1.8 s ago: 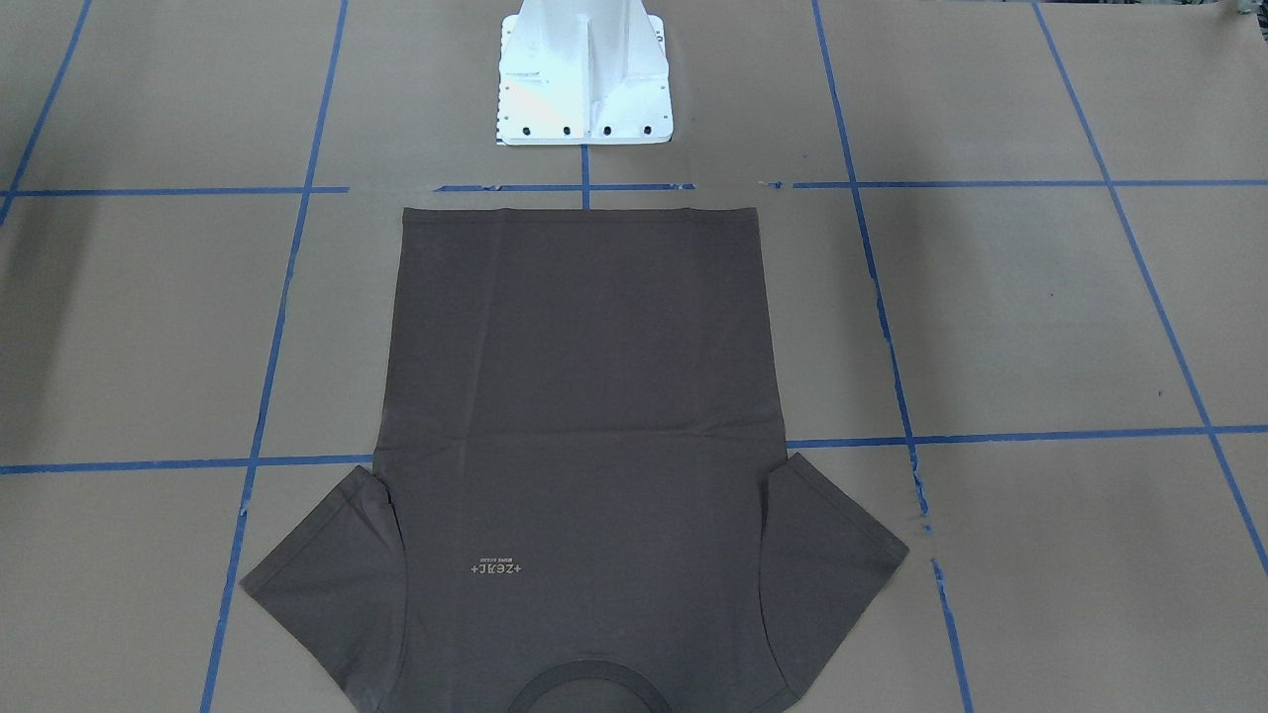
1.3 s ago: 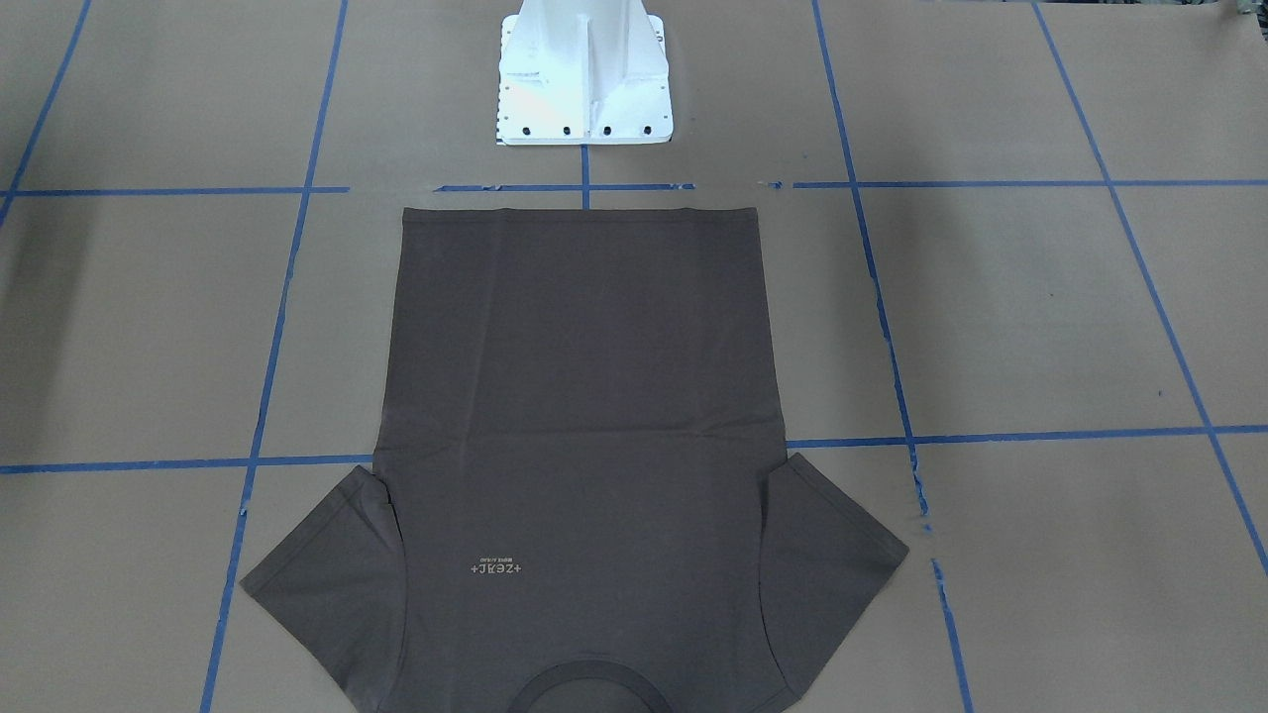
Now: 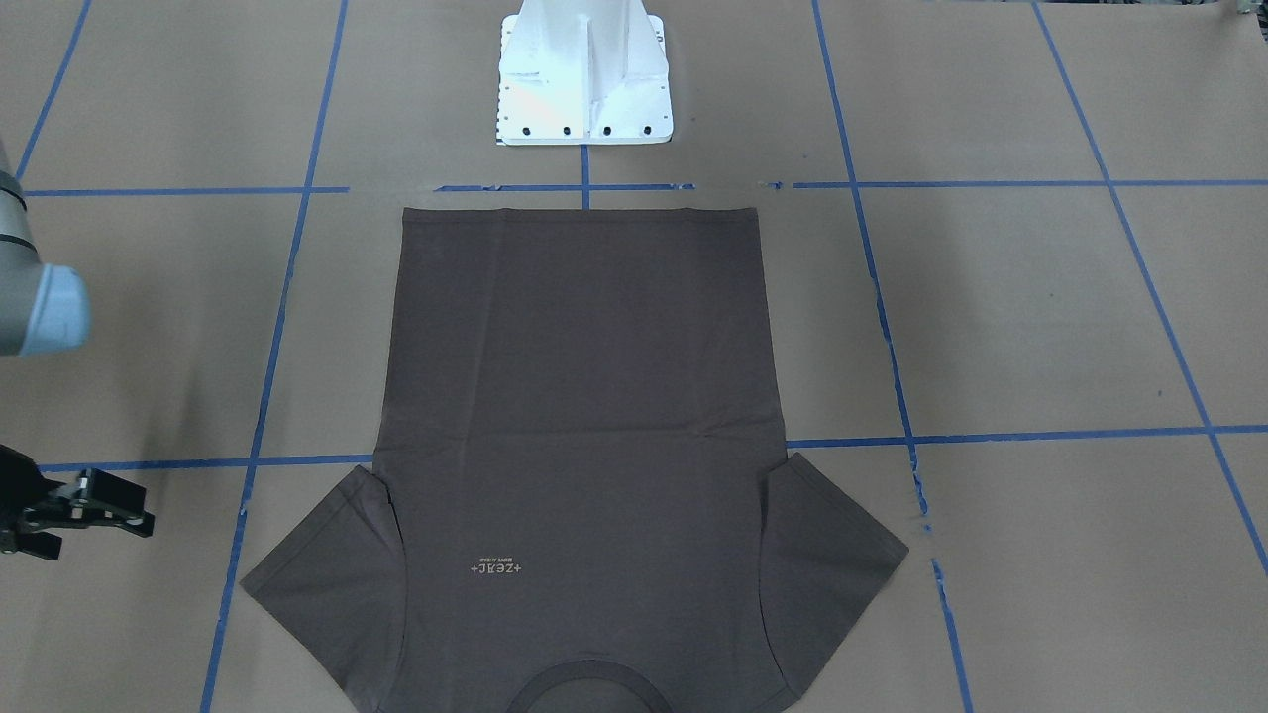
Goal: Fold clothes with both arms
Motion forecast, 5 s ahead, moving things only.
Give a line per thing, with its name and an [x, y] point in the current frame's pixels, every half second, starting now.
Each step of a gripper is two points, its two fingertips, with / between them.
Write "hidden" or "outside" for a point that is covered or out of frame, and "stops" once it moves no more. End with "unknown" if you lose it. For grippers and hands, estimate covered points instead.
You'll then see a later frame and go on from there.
robot's left gripper: outside outside outside outside outside outside outside outside outside outside/[1255, 396] [1128, 465]/[1040, 442]
robot's right gripper: [144, 527]/[58, 548] [219, 548]/[133, 564] [285, 573]/[202, 592] [291, 577]/[209, 593] [294, 573]/[226, 587] [281, 581]/[261, 585] [304, 595]/[303, 595] [416, 596]/[415, 597] [491, 580]/[489, 580] [524, 565]/[465, 577] [435, 534]/[351, 544]

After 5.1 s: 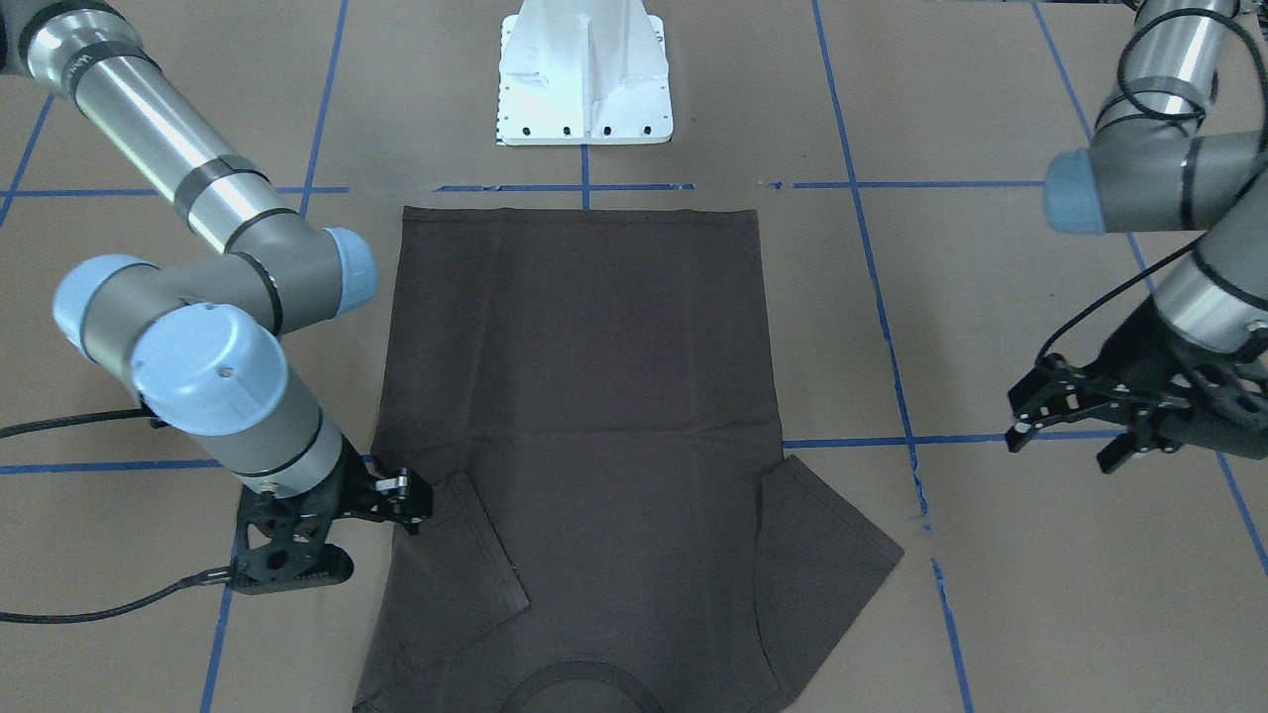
robot's left gripper: [1092, 469]/[1006, 449] [946, 517]/[871, 514] [940, 547]/[868, 549] [930, 559]/[859, 564] [924, 565]/[868, 568] [901, 569]/[876, 570] [885, 569]/[884, 569] [842, 562]/[841, 562] [711, 558]/[710, 559] [664, 542]/[662, 543] [665, 520]/[621, 524]
robot's right gripper: [409, 527]/[323, 538] [268, 493]/[177, 511] [253, 465]/[161, 485] [274, 458]/[185, 477] [283, 457]/[195, 475] [284, 457]/[196, 475] [284, 457]/[196, 474] stops

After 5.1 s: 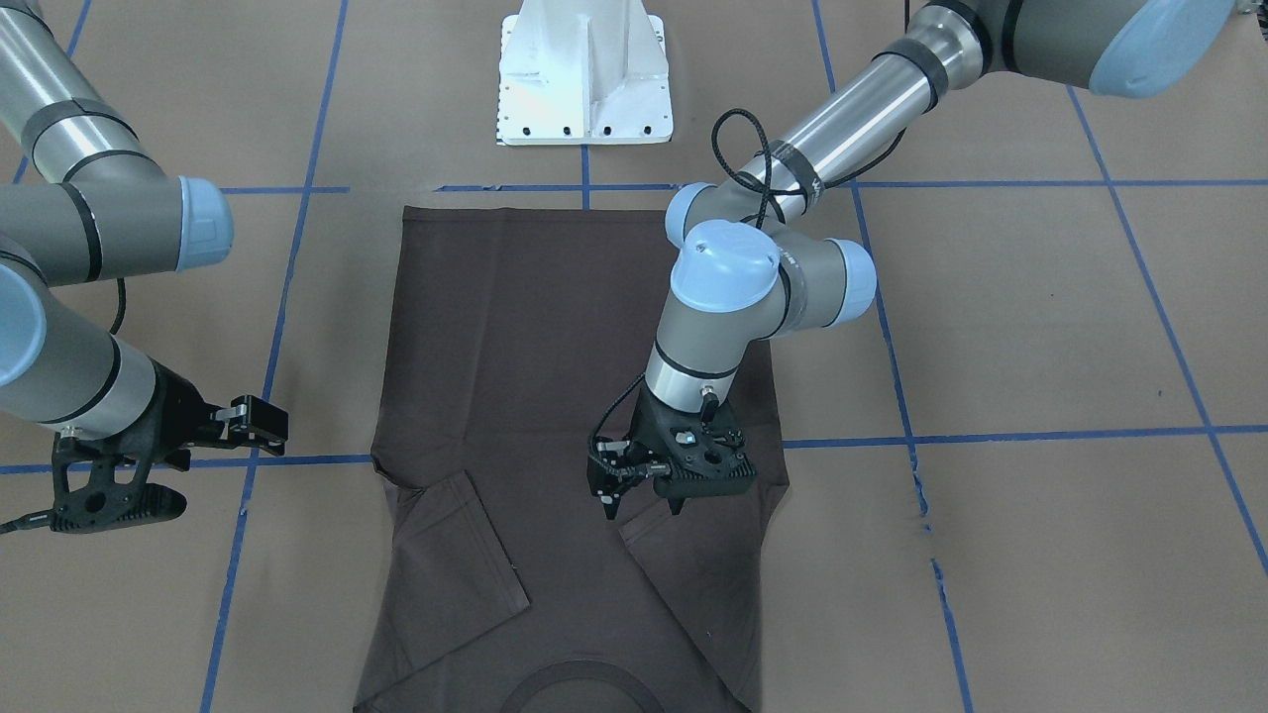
robot's left gripper: [667, 510]/[614, 513] [733, 427]/[660, 422] [781, 343]/[704, 331] [781, 322]/[704, 308] [782, 319]/[704, 305] [786, 320]/[708, 307] [786, 320]/[709, 307] [788, 320]/[710, 306] [790, 320]/[713, 307] [797, 299]/[727, 295] [765, 220]/[710, 230]
robot's right gripper: [279, 446]/[192, 460] [290, 369]/[213, 377] [329, 283]/[262, 290] [401, 239]/[337, 243] [436, 215]/[376, 220] [455, 212]/[394, 215] [446, 216]/[384, 218] [435, 220]/[393, 221] [420, 217]/[418, 217] [426, 207]/[424, 208] [427, 203]/[425, 203]

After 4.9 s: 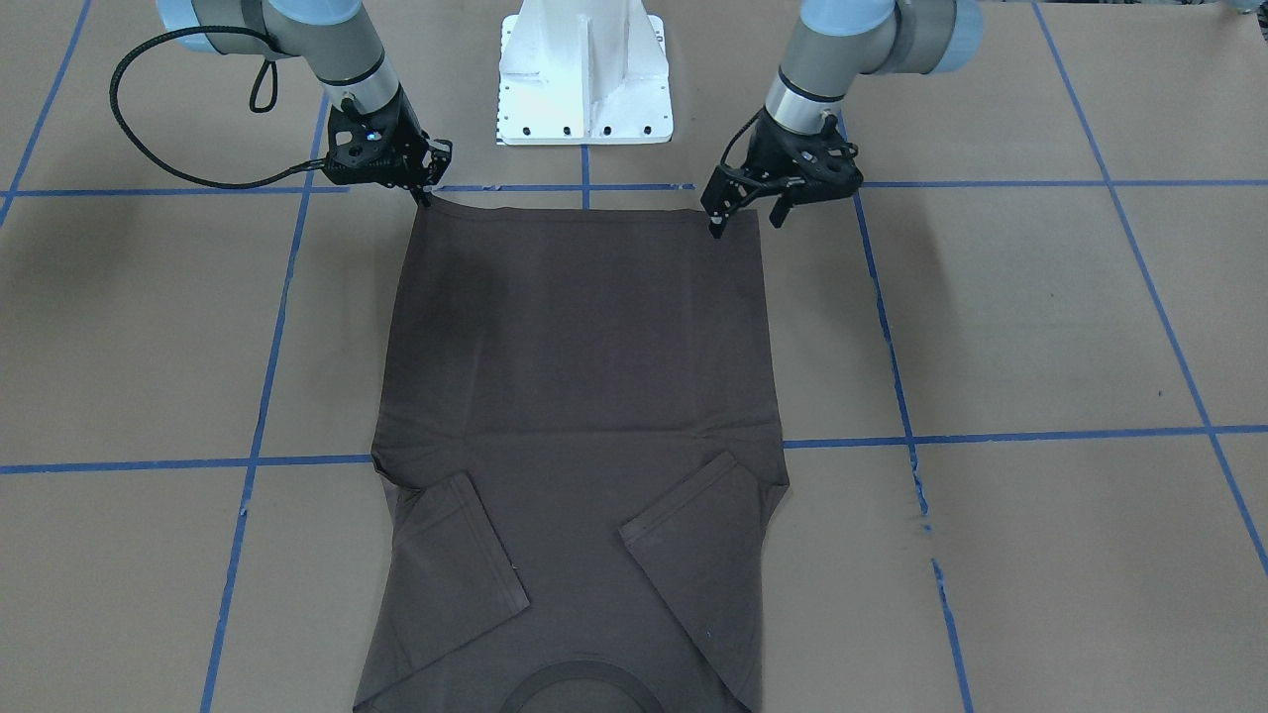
dark brown T-shirt: [575, 483] [575, 483] [575, 483] [575, 483] [575, 482] [576, 480] [576, 475] [574, 425] [573, 374] [571, 324] [572, 369]
robot's left gripper: [770, 228]/[715, 236] [759, 213]/[709, 226] [774, 218]/[725, 232] [775, 212]/[728, 226] [767, 215]/[733, 226] [753, 219]/[740, 223] [741, 211]/[740, 211] [736, 139]/[734, 139] [716, 71]/[716, 71] [722, 86]/[721, 86] [752, 183]/[751, 183]
robot's right gripper: [427, 203]/[425, 203] [428, 202]/[425, 203] [428, 203]/[426, 203] [426, 202]/[424, 202] [425, 203]/[423, 203] [424, 204]/[422, 204] [422, 200]/[420, 200] [403, 144]/[401, 144] [392, 74]/[390, 74] [401, 110]/[398, 111] [391, 225]/[388, 225]

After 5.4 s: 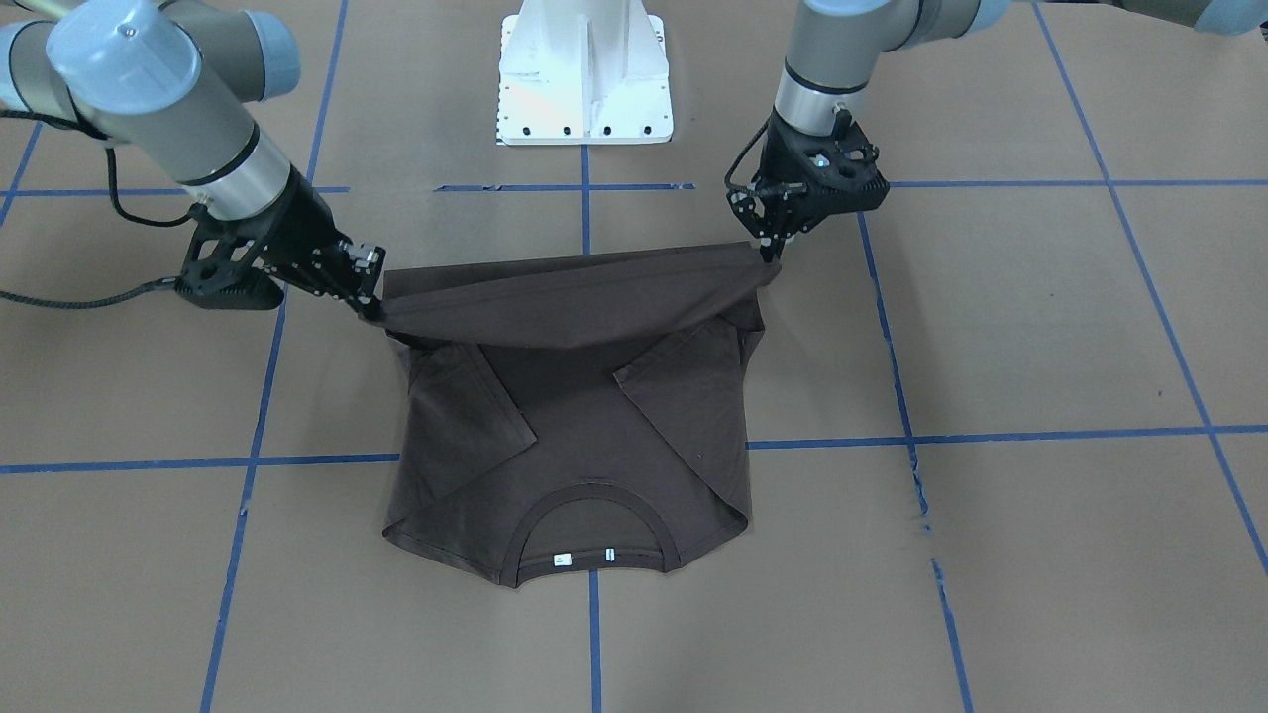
dark brown T-shirt: [573, 402] [571, 415] [571, 423] stops
robot's left gripper: [768, 259]/[767, 259] [788, 363]/[786, 363] [774, 412]/[773, 412] [781, 448]/[780, 449] [797, 474]/[795, 475] [788, 481]/[786, 481] [796, 478]/[772, 484] [818, 464]/[749, 480] [811, 456]/[740, 472] stops
robot's right gripper: [375, 310]/[372, 310] [345, 396]/[343, 395] [359, 456]/[356, 455] [365, 484]/[362, 484] [360, 491]/[357, 490] [359, 493]/[357, 492] [367, 492]/[354, 489] [388, 481]/[329, 470] [406, 384]/[338, 378] [420, 348]/[356, 345] [410, 343]/[376, 342]

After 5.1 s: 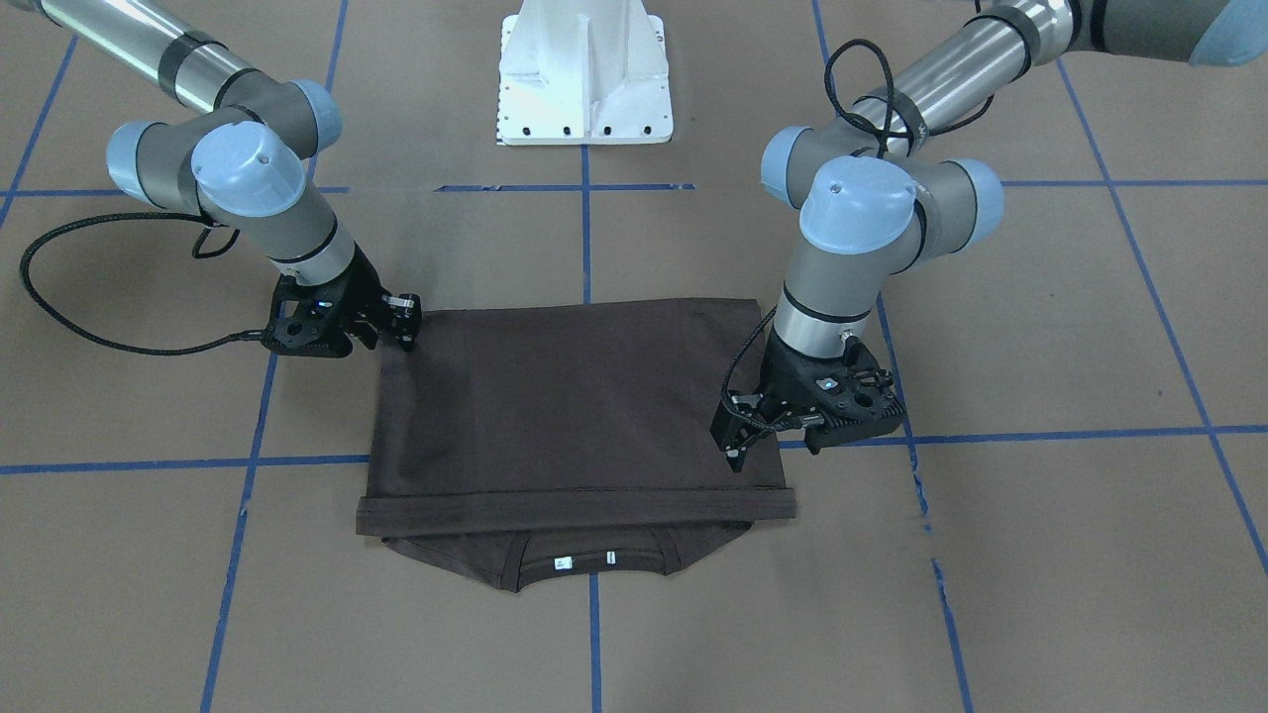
dark brown T-shirt: [571, 432] [571, 432] [571, 432] [571, 432] [534, 385] [492, 333] [475, 300] [464, 275] [464, 276] [470, 279] [475, 282]
robot's left gripper: [807, 451]/[735, 466] [805, 449]/[733, 464] [805, 449]/[733, 463] [805, 448]/[733, 463] [804, 448]/[732, 462] [802, 445]/[729, 458] [798, 433]/[725, 444] [736, 318]/[673, 330] [675, 237]/[629, 254] [671, 246]/[637, 261] [663, 269]/[661, 269]
robot's right gripper: [410, 342]/[377, 341] [404, 340]/[377, 338] [407, 337]/[363, 335] [406, 332]/[381, 331] [395, 310]/[393, 310] [373, 188]/[371, 188] [399, 93]/[379, 93] [422, 110]/[362, 113] [407, 152]/[347, 155] [402, 163]/[342, 166] [400, 164]/[340, 167]

